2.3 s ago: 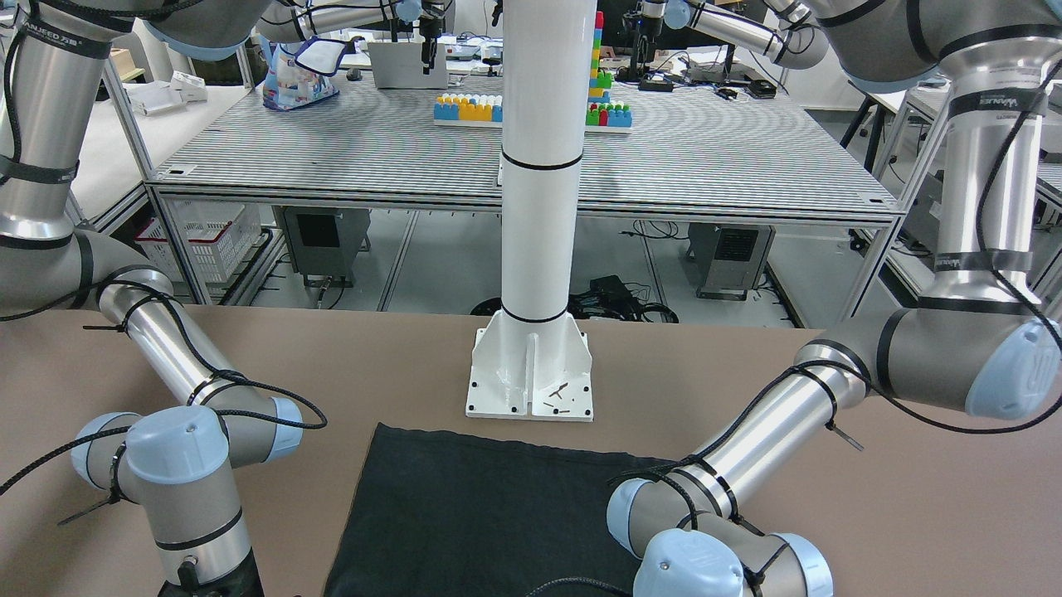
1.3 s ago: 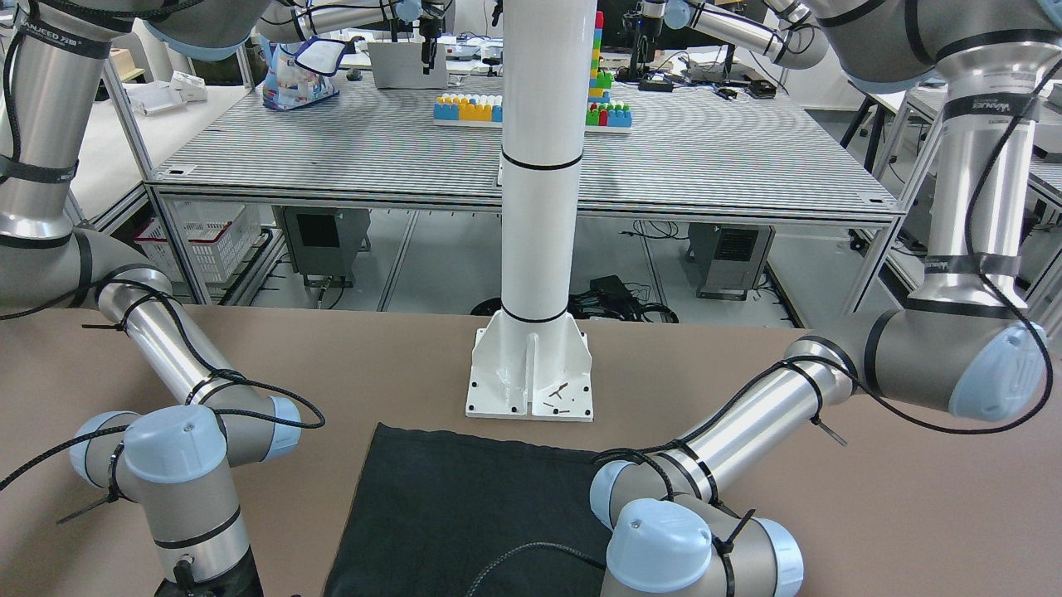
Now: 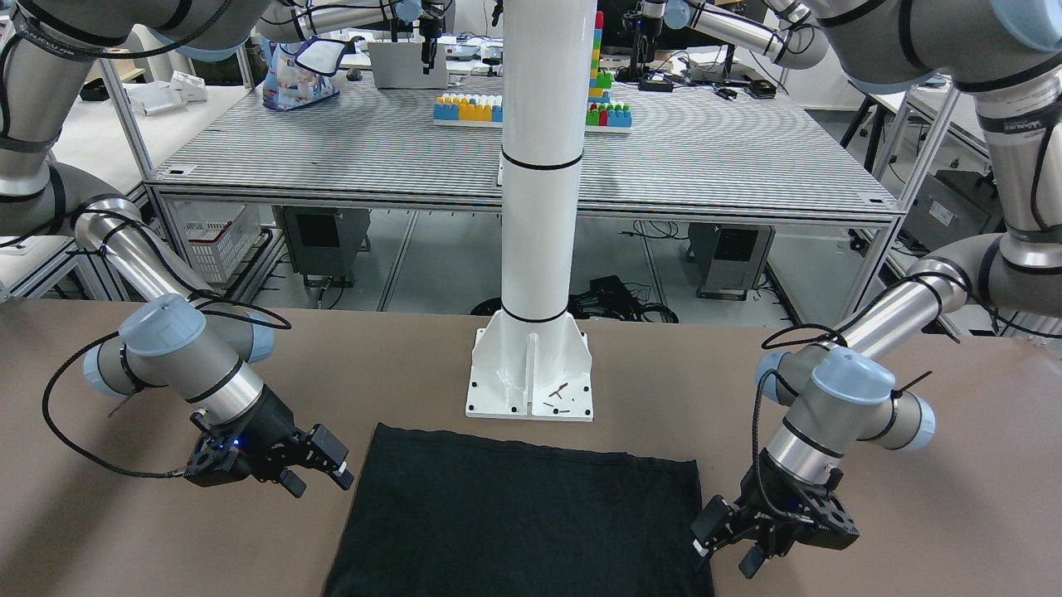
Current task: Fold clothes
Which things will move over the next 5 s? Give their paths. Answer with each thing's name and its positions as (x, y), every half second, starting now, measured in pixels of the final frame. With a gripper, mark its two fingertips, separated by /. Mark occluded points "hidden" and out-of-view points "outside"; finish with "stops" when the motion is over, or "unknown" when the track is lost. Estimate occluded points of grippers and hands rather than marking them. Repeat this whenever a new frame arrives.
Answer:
left gripper: (348, 484)/(300, 493) (377, 445)/(333, 456) (393, 425)/(350, 436) (397, 422)/(357, 432) (398, 427)/(367, 435) (399, 432)/(377, 439) (399, 436)/(386, 440) stops
right gripper: (699, 562)/(745, 574) (707, 540)/(754, 547) (713, 531)/(761, 536) (717, 531)/(765, 536) (716, 531)/(765, 536) (716, 531)/(765, 536) (715, 531)/(764, 536) (712, 529)/(760, 534) (688, 501)/(737, 512) (667, 475)/(714, 485) (665, 469)/(710, 477)

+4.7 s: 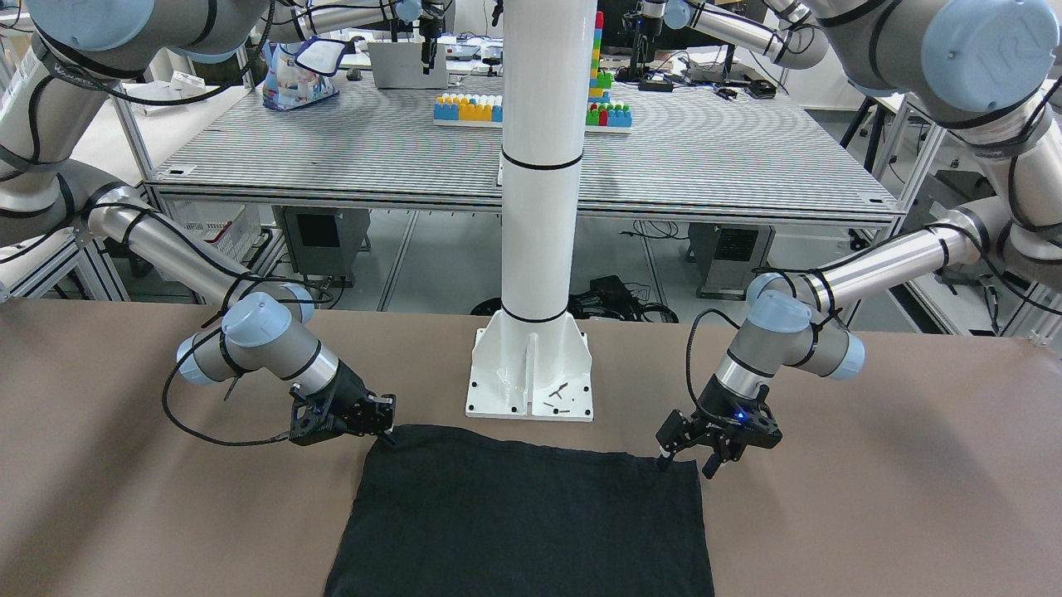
black garment: (523, 521) (523, 521) (523, 521) (523, 521) (520, 516) (513, 505) (509, 496) (506, 488) (503, 480) (503, 515) (503, 556)
left gripper: (393, 441)/(388, 441) (393, 441)/(388, 441) (393, 441)/(388, 441) (394, 442)/(389, 442) (387, 431)/(382, 432) (367, 403)/(362, 408) (350, 401)/(345, 406) (334, 407)/(330, 412) (319, 414)/(314, 419) (298, 483)/(290, 489) (276, 562)/(266, 569)
right gripper: (660, 468)/(707, 476) (667, 470)/(712, 478) (673, 473)/(715, 479) (680, 472)/(698, 475) (680, 454)/(685, 457) (671, 415)/(676, 418) (673, 400)/(678, 404) (678, 395)/(683, 398) (683, 389)/(688, 392) (701, 458)/(708, 462) (721, 537)/(729, 543)

